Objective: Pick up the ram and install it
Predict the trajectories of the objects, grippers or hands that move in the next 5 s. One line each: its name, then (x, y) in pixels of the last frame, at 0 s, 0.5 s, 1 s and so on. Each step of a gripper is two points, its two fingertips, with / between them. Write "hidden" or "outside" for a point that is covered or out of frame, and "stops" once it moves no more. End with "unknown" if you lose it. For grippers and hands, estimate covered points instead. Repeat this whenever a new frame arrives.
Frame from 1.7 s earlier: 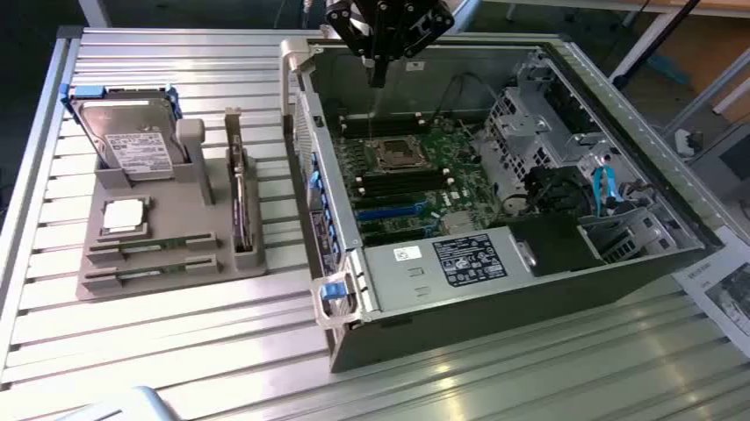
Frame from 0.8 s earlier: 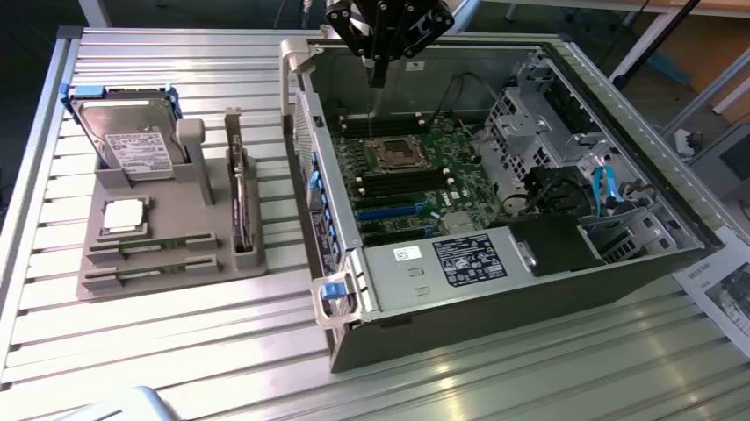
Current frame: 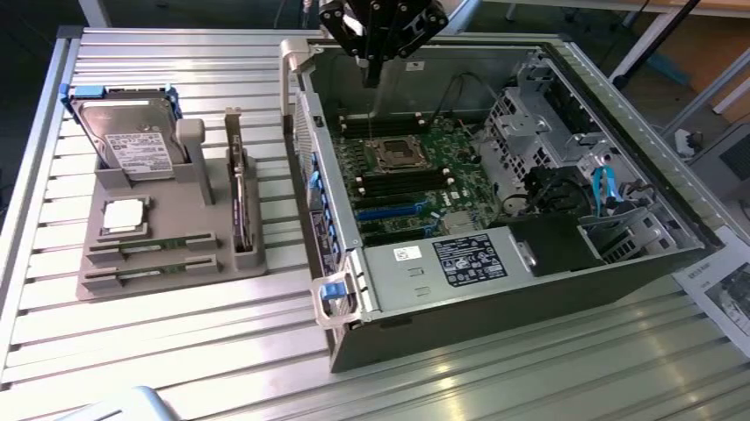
robot gripper: (368, 87)/(375, 87) (357, 87)/(364, 87) (346, 87)/(353, 87) (335, 87)/(342, 87) (324, 87)/(331, 87) (315, 87)/(322, 87) (307, 88)/(314, 88) (298, 89)/(305, 89) (289, 89)/(296, 89) (279, 90)/(286, 90) (260, 91)/(267, 91)

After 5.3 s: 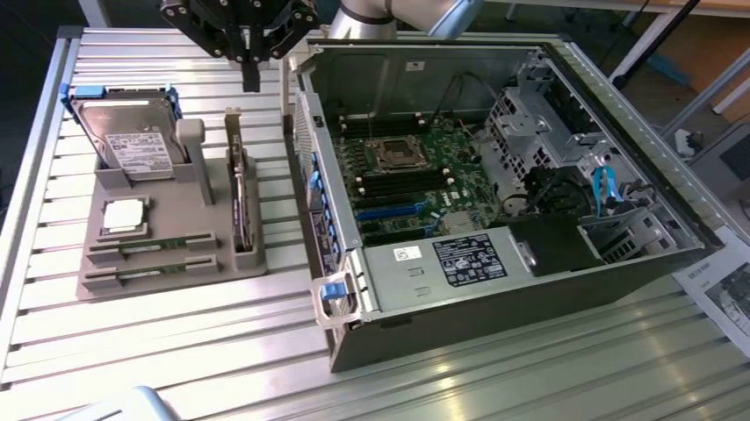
robot gripper: (248, 91)/(255, 91) (229, 92)/(236, 92) (209, 93)/(216, 93) (190, 93)/(197, 93) (172, 94)/(179, 94) (157, 94)/(164, 94) (145, 95)/(152, 95) (142, 95)/(149, 95) stops

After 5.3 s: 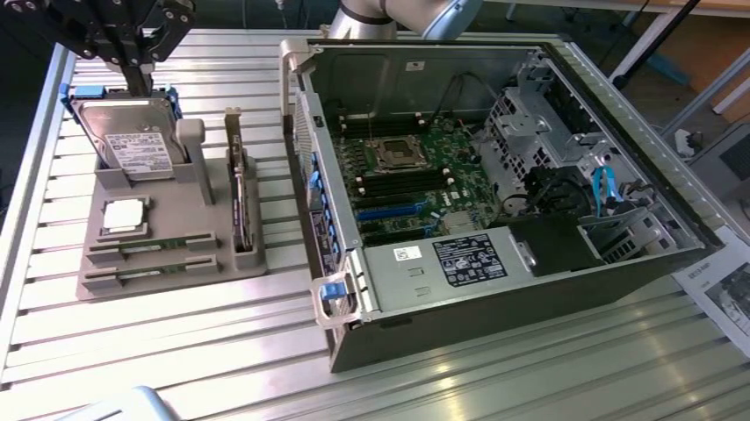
robot gripper: (137, 96)/(144, 96) (137, 97)/(144, 97) (137, 99)/(144, 99) (137, 100)/(144, 100) (137, 105)/(144, 105) (136, 113)/(143, 113) (136, 119)/(143, 119) (135, 124)/(142, 124) stops

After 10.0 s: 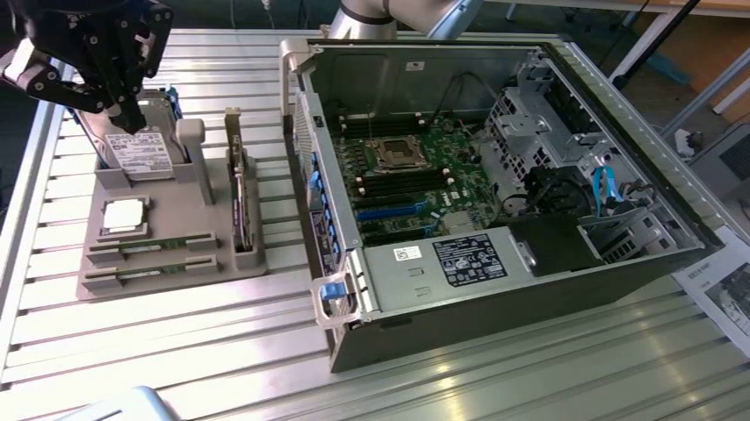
robot gripper: (135, 132)/(138, 129) (134, 133)/(138, 129) (133, 133)/(137, 129) (132, 134)/(134, 130) (129, 135)/(131, 130) (128, 136)/(129, 131) (127, 136)/(128, 131) (127, 136)/(128, 131) (127, 137)/(128, 132) (128, 140)/(129, 135) (130, 148)/(131, 143)

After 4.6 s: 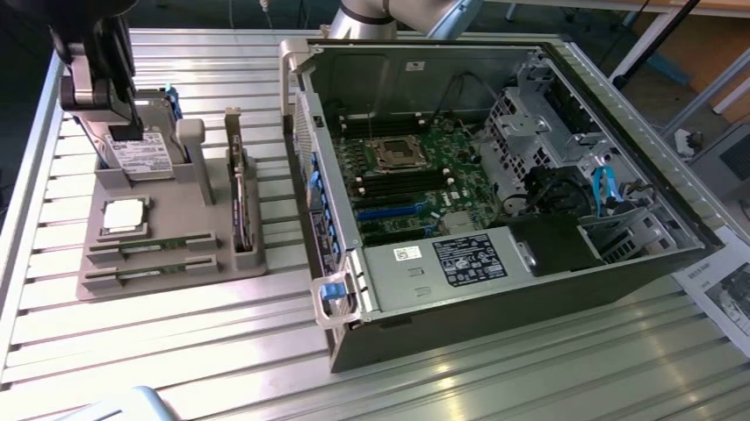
robot gripper: (128, 140)/(129, 136) (131, 150)/(132, 145) (134, 159)/(135, 154) (135, 163)/(136, 159) (135, 165)/(136, 160) (135, 166)/(136, 161) (135, 167)/(136, 163) (134, 173)/(136, 166) (136, 183)/(138, 175) (138, 193)/(140, 185) (141, 202)/(143, 194)

